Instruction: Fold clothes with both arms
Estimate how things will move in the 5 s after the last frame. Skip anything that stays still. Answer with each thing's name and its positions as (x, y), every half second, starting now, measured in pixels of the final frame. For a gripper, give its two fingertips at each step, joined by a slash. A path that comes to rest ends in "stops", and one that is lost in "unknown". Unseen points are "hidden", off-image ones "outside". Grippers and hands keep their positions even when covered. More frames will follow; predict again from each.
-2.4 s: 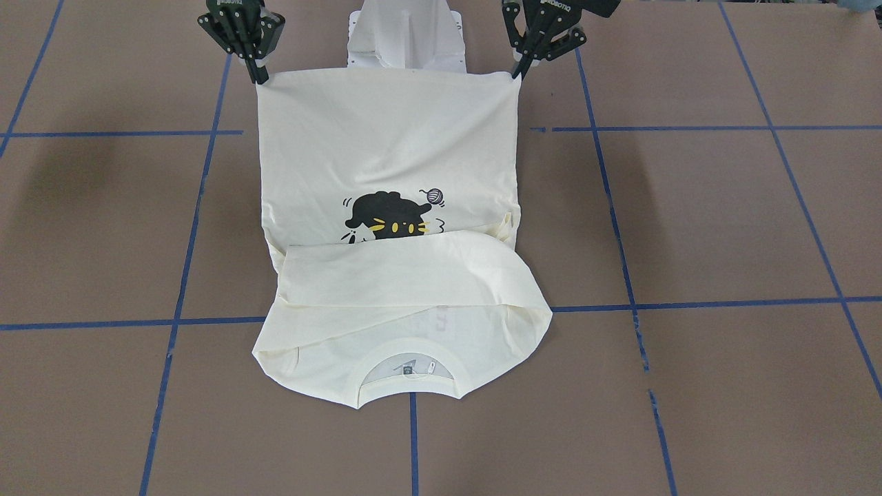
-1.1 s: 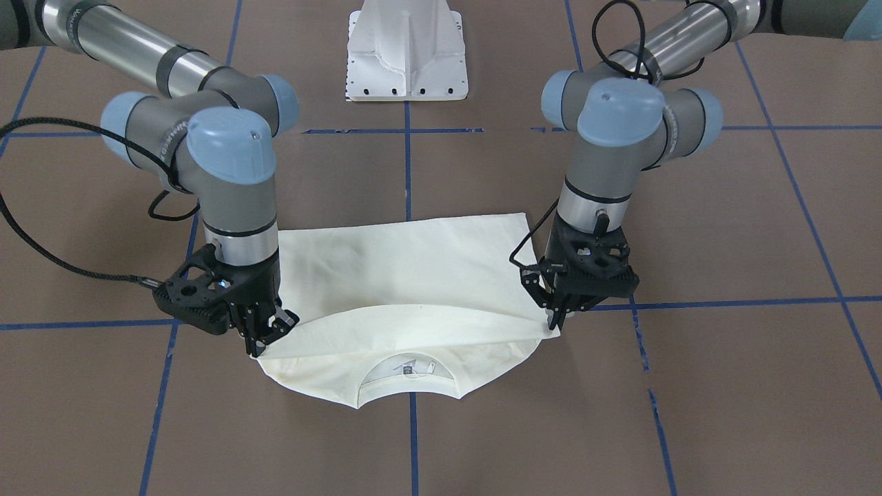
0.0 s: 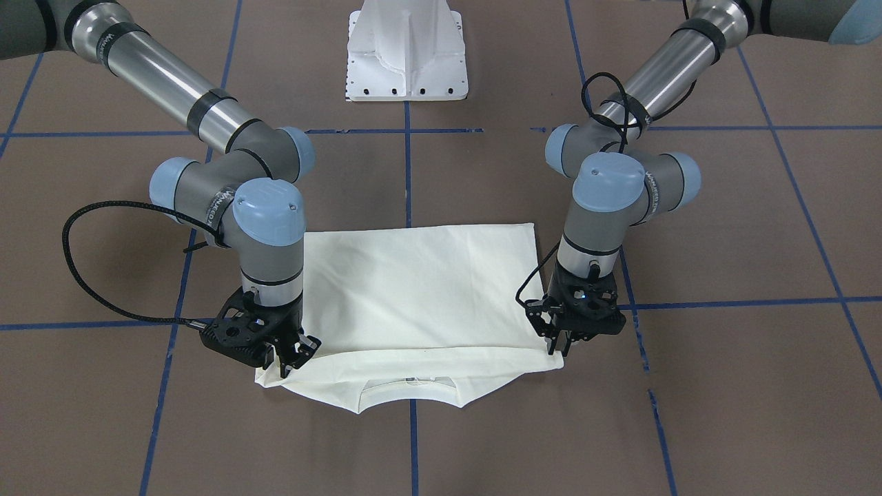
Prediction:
cream T-shirt: (409, 310) (409, 310) (409, 310) (409, 310) (409, 310) (409, 310) (411, 312) (444, 323) (499, 340) (512, 351) (522, 361)
robot's left gripper: (558, 352)/(553, 352) (583, 312)/(535, 299) (568, 238)/(524, 226) (542, 221)/(513, 214) (536, 224)/(507, 217) (533, 227)/(508, 221) (521, 228)/(521, 228) (592, 271)/(592, 271) (661, 371)/(661, 371) (687, 433)/(685, 433) (706, 416)/(653, 400)
robot's right gripper: (284, 374)/(271, 369) (289, 355)/(238, 345) (278, 338)/(222, 332) (279, 338)/(222, 331) (280, 337)/(224, 331) (280, 337)/(223, 331) (279, 337)/(223, 331) (278, 338)/(222, 331) (275, 338)/(220, 331) (286, 335)/(231, 329) (359, 337)/(308, 328)

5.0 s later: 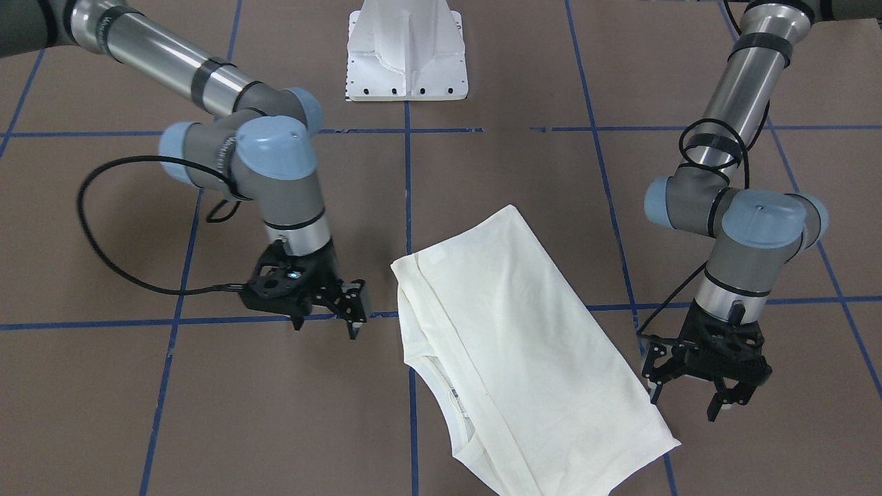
cream T-shirt: (522, 361) (522, 361) (522, 361) (522, 361) (522, 361) (504, 355) (479, 342) (447, 324) (422, 310) stops
robot's left gripper: (707, 416)/(653, 399) (702, 402)/(642, 383) (694, 397)/(635, 379) (694, 396)/(635, 377) (693, 395)/(635, 377) (691, 394)/(633, 376) (688, 392)/(631, 373) (688, 390)/(631, 371) (687, 389)/(630, 371) (682, 387)/(626, 369) (663, 379)/(609, 362)
robot's right gripper: (362, 337)/(312, 329) (426, 348)/(392, 338) (424, 347)/(398, 340) (422, 343)/(397, 336) (416, 341)/(404, 337) (412, 328)/(412, 328) (364, 280)/(363, 280) (334, 245)/(333, 245) (345, 236)/(324, 235) (376, 196)/(331, 203) (378, 177)/(334, 185)

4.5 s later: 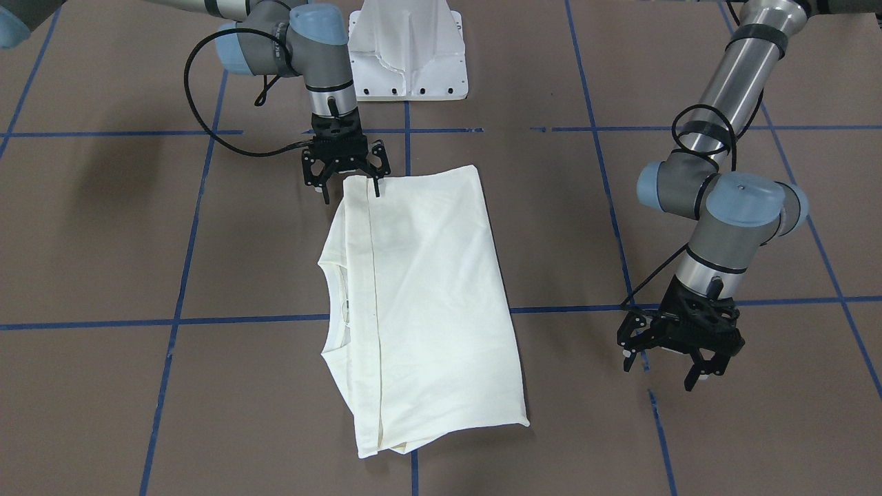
robot's left gripper: (683, 388)/(627, 369) (664, 379)/(610, 362) (660, 377)/(607, 359) (661, 376)/(608, 359) (654, 374)/(601, 355) (690, 349)/(636, 327) (737, 317)/(680, 291) stops
robot's right gripper: (375, 198)/(329, 204) (378, 178)/(335, 186) (383, 171)/(340, 181) (402, 167)/(355, 180) (402, 173)/(352, 187) (402, 174)/(353, 190) (397, 182)/(353, 196) (392, 185)/(360, 201) (380, 180)/(356, 195) (373, 182)/(354, 195) (369, 186)/(359, 194)

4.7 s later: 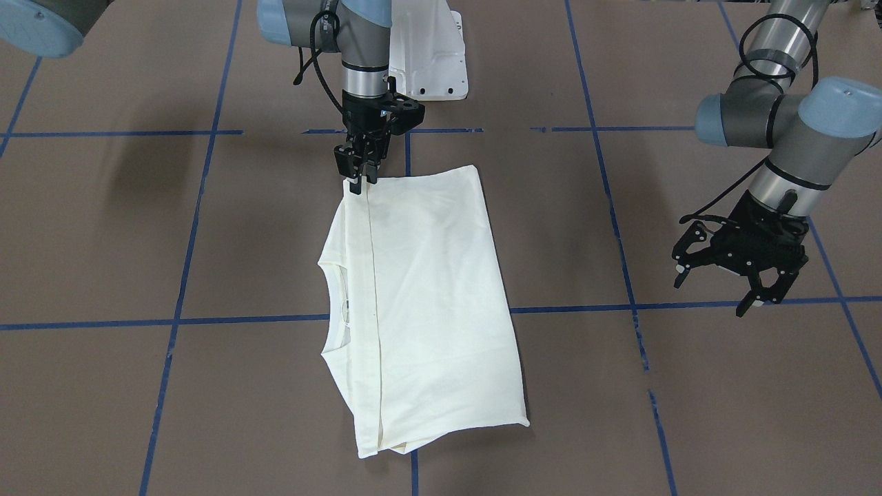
robot's left gripper: (735, 314)/(678, 287) (734, 314)/(678, 287) (733, 314)/(677, 288) (732, 314)/(675, 288) (732, 314)/(675, 288) (731, 314)/(675, 288) (711, 299)/(655, 278) (621, 225)/(575, 209) (510, 179)/(476, 173) (477, 188)/(450, 188) (487, 186)/(461, 187)
robot's right gripper: (371, 184)/(357, 194) (368, 186)/(360, 192) (361, 188)/(360, 188) (332, 185)/(332, 185) (326, 181)/(325, 181) (346, 182)/(317, 192) (360, 190)/(310, 200) (354, 197)/(308, 198) (335, 205)/(299, 202) stops

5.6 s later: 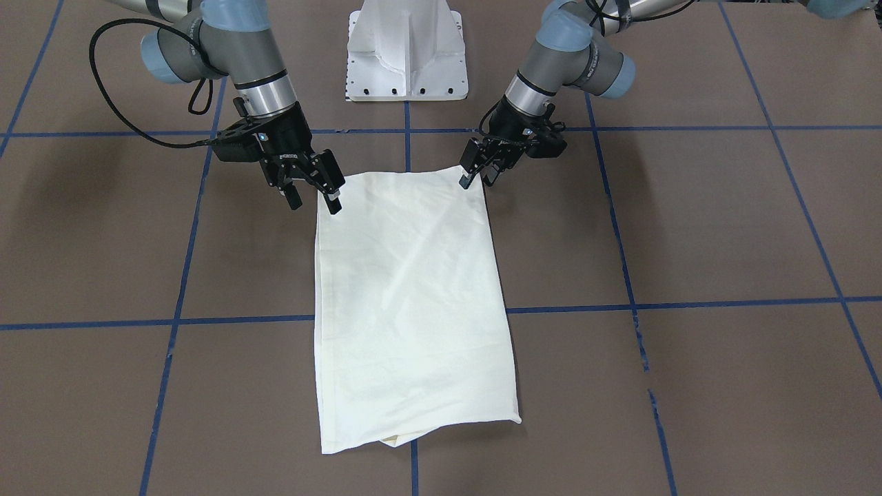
cream T-shirt: (412, 307) (412, 307) (412, 307) (412, 307) (412, 307) (412, 307) (412, 307) (412, 307) (412, 307) (411, 299) (410, 285)
robot's left gripper: (485, 185)/(463, 187) (477, 177)/(455, 178) (470, 175)/(455, 176) (463, 177)/(462, 177) (462, 179)/(461, 179) (462, 179)/(460, 180) (462, 180)/(461, 180) (463, 181)/(462, 181) (460, 177)/(459, 177) (458, 174)/(456, 174) (453, 146)/(452, 146)
robot's right gripper: (336, 214)/(300, 210) (336, 214)/(300, 210) (336, 214)/(300, 210) (340, 212)/(303, 208) (361, 194)/(329, 185) (363, 183)/(336, 171) (367, 185)/(341, 173) (375, 195)/(351, 183) (369, 199)/(359, 193) (364, 197)/(363, 197) (366, 141)/(365, 141)

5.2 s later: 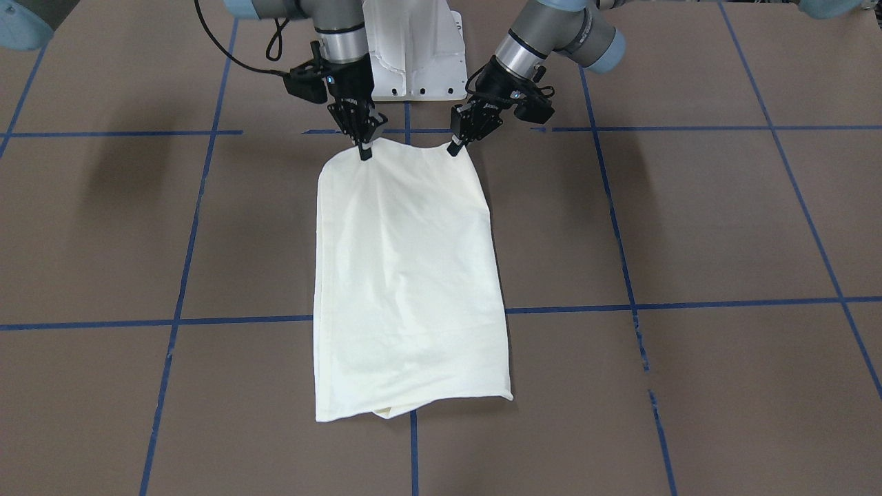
cream T-shirt: (409, 281) (403, 266) (396, 250) (392, 252) (391, 266) (391, 270) (391, 274) stops
robot's left gripper: (454, 126)/(453, 126) (445, 88)/(443, 88) (448, 137)/(446, 136) (451, 214)/(449, 214) (452, 283)/(450, 283) (455, 310)/(453, 310) (461, 317)/(458, 318) (473, 316)/(453, 317) (509, 293)/(462, 281) (483, 262)/(442, 240) (472, 254)/(435, 233)
robot's right gripper: (364, 112)/(363, 111) (356, 104)/(355, 104) (349, 141)/(348, 141) (355, 203)/(354, 202) (359, 270)/(358, 269) (346, 289)/(345, 289) (348, 296)/(347, 295) (351, 306)/(335, 297) (351, 287)/(304, 272) (347, 280)/(298, 266) (346, 280)/(297, 267)

